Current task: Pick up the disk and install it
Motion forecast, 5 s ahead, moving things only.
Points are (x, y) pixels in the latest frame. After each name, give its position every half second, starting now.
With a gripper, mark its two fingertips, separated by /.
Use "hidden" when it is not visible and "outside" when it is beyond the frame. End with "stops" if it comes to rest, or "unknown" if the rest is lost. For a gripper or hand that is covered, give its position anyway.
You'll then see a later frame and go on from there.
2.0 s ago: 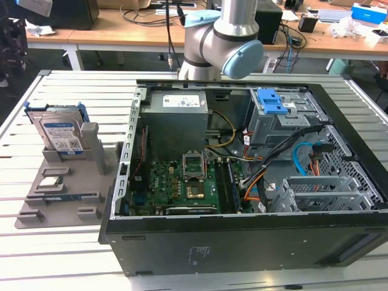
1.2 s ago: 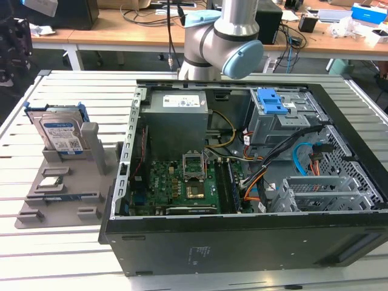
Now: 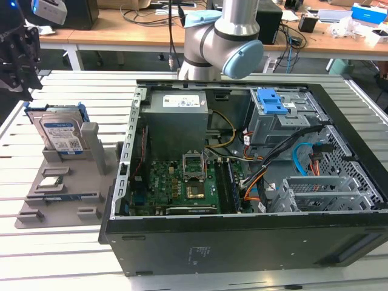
black robot gripper: (28, 101)/(38, 89) (30, 103)/(39, 91) (32, 105)/(41, 93) (34, 108)/(43, 96) (36, 110)/(45, 98) (38, 112)/(47, 99) (41, 113)/(49, 101) (43, 117)/(51, 105) (46, 122)/(53, 110) (47, 125)/(54, 114) (48, 127)/(55, 115)

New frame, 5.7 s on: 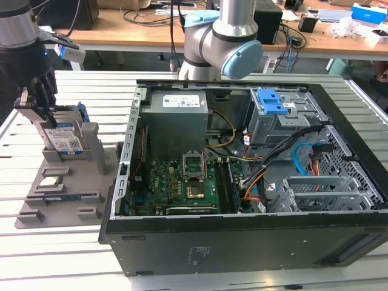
hard disk in blue caddy: (62, 132) (62, 132) (62, 131) (62, 131) (62, 131) (62, 130) (61, 128) (60, 125) (59, 122) (58, 119) (57, 115)
black robot gripper: (50, 129)/(55, 118) (50, 129)/(55, 118) (50, 129)/(55, 119) (50, 129)/(55, 120) (50, 129)/(55, 120) (49, 128)/(54, 119) (48, 125)/(53, 117) (47, 122)/(52, 114) (45, 119)/(50, 111) (44, 116)/(49, 107) (42, 112)/(47, 103)

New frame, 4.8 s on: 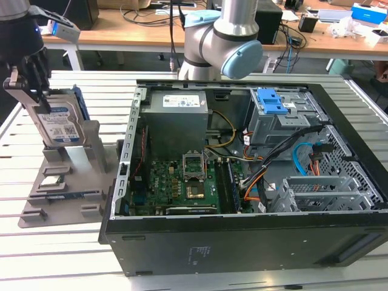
hard disk in blue caddy: (58, 117) (56, 112) (55, 108) (54, 104) (52, 100) (51, 95) (50, 92) (49, 88) (48, 84) (47, 80) (45, 76)
black robot gripper: (43, 114)/(48, 105) (41, 109)/(46, 100) (39, 104)/(44, 96) (37, 100)/(42, 92) (35, 96)/(40, 88) (33, 91)/(39, 83) (32, 87)/(37, 79) (30, 83)/(35, 75) (28, 78)/(34, 71) (26, 74)/(32, 67) (24, 70)/(30, 62)

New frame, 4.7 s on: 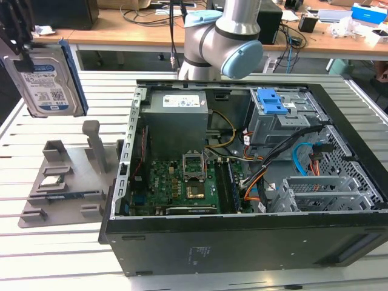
hard disk in blue caddy: (46, 79) (45, 75) (43, 70) (42, 65) (40, 60) (38, 55) (37, 51) (35, 46) (34, 42) (32, 37) (31, 33)
black robot gripper: (25, 72)/(31, 65) (24, 68)/(29, 61) (21, 63)/(27, 55) (19, 57)/(25, 50) (17, 52)/(23, 45) (15, 47)/(21, 40) (13, 42)/(19, 36) (11, 37)/(17, 31) (8, 32)/(15, 26) (7, 27)/(13, 21) (5, 23)/(11, 17)

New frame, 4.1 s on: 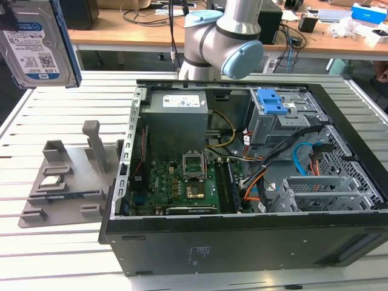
hard disk in blue caddy: (33, 41) (32, 37) (31, 33) (30, 29) (29, 26) (28, 23) (27, 20) (35, 20) (46, 20) (60, 21) (73, 21)
black robot gripper: (8, 31)/(15, 25) (6, 26)/(13, 20) (4, 22)/(11, 16) (3, 17)/(9, 12) outside outside outside (7, 8)/(14, 3) (20, 8)/(26, 3) (36, 8)/(41, 4) (51, 9)/(56, 4)

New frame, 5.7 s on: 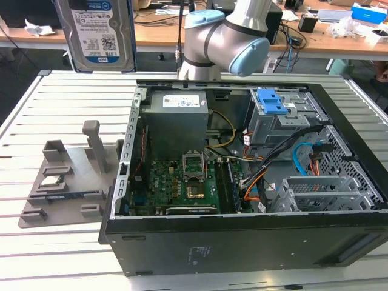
hard disk in blue caddy: (97, 21) (110, 22) (121, 22) (131, 22) (147, 23) (163, 23) (178, 24) (194, 24) (206, 25) (217, 26) (220, 28)
black robot gripper: (78, 10)/(82, 5) (93, 10)/(96, 5) (106, 11)/(108, 6) (117, 11)/(119, 6) (134, 11)/(136, 7) (151, 12)/(152, 7) (167, 12)/(168, 7) (183, 13)/(184, 8) (197, 13)/(197, 9) (209, 14)/(208, 9) (212, 16)/(211, 11)

